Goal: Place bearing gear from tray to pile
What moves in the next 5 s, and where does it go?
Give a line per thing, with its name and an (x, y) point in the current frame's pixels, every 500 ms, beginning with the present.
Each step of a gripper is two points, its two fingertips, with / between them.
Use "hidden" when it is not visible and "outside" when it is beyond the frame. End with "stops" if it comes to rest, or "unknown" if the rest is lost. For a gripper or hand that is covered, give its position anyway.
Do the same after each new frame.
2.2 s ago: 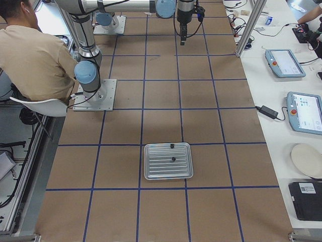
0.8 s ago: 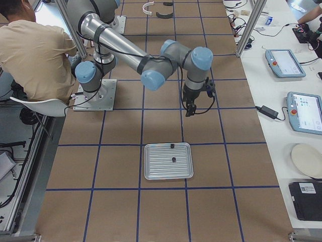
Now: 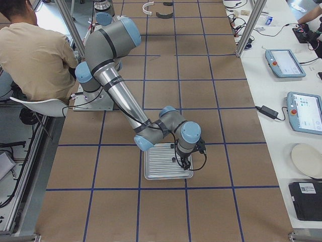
small black bearing gear: (174, 159) hidden hidden hidden hidden (195, 84) (184, 60) (176, 49) stops
robot's left gripper: outside outside outside outside outside outside outside outside outside outside/(175, 4) (177, 15)/(177, 22)
robot's right gripper: (178, 152)/(183, 167) (173, 154)/(178, 168) (172, 156)/(175, 166) (172, 160)/(174, 164) (184, 141)/(185, 145) (195, 90)/(196, 93) (185, 56)/(185, 59) (174, 47)/(174, 49) (176, 44)/(176, 49) (193, 63)/(195, 73) (192, 96)/(199, 106)

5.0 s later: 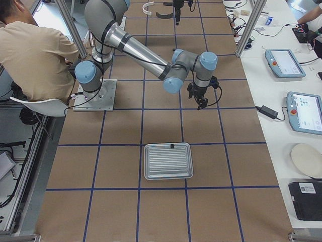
small black bearing gear: (174, 50) (174, 50) (174, 50) (174, 50) (174, 50) (175, 48) (179, 41) (181, 28) (181, 11) hidden hidden
small black bearing gear: (172, 146) (172, 146) (172, 146) (172, 146) (172, 146) (172, 146) (172, 146) (173, 146) (174, 146) (177, 145) (186, 120)
robot's left gripper: (177, 16)/(177, 24) (177, 32)/(177, 39) (176, 40)/(176, 47) (176, 43)/(175, 49) (175, 45)/(175, 49) (175, 47)/(175, 49) (179, 41)/(179, 43) (186, 24)/(185, 25) (185, 6)/(185, 8) outside (171, 2)/(172, 4)
robot's right gripper: (191, 98)/(199, 109) (177, 126)/(190, 136) (166, 141)/(181, 146) (165, 142)/(180, 144) (166, 144)/(181, 146) (167, 146)/(183, 147) (168, 147)/(182, 147) (170, 147)/(179, 148) (173, 147)/(176, 148) (176, 146)/(180, 147) (185, 127)/(188, 128)

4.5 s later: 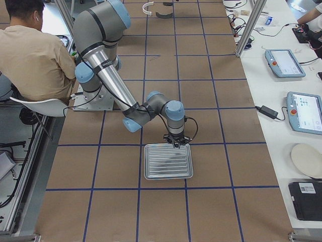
small black bearing gear: (177, 146) (186, 121) (193, 96) (185, 68) (178, 59) (171, 50) stops
robot's left gripper: outside (172, 2)/(172, 4) (169, 5)/(170, 6) (168, 7)/(168, 8) (168, 8)/(168, 9) (167, 8)/(168, 10) (171, 2)/(171, 7) outside/(183, 4) (188, 8)/(189, 14) (184, 26)/(184, 33) (177, 39)/(177, 46)
robot's right gripper: (175, 146)/(179, 147) (184, 127)/(188, 129) (191, 94)/(194, 95) (184, 67)/(186, 69) (175, 49)/(175, 51) (171, 45)/(171, 47) (178, 40)/(179, 49) (191, 37)/(193, 47) (186, 31)/(186, 42) (182, 38)/(182, 48) (183, 38)/(184, 48)

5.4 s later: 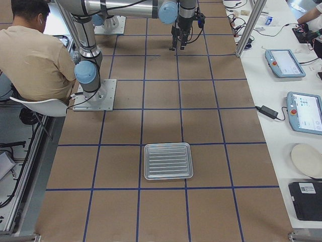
robot's left gripper: (174, 42)/(174, 49) (173, 43)/(173, 49) (172, 44)/(172, 49) (172, 45)/(172, 49) (174, 44)/(174, 46) (182, 26)/(182, 28) (184, 5)/(184, 7) outside (170, 3)/(170, 4) (168, 7)/(168, 8) (168, 7)/(168, 8)

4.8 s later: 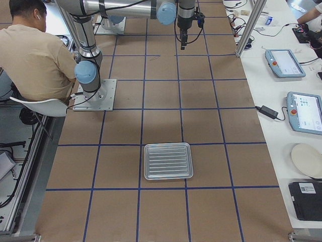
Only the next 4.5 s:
robot's left gripper: (168, 7)/(168, 8) (167, 7)/(168, 8) (167, 7)/(167, 8) (167, 6)/(167, 8) outside/(172, 0) outside outside outside outside outside

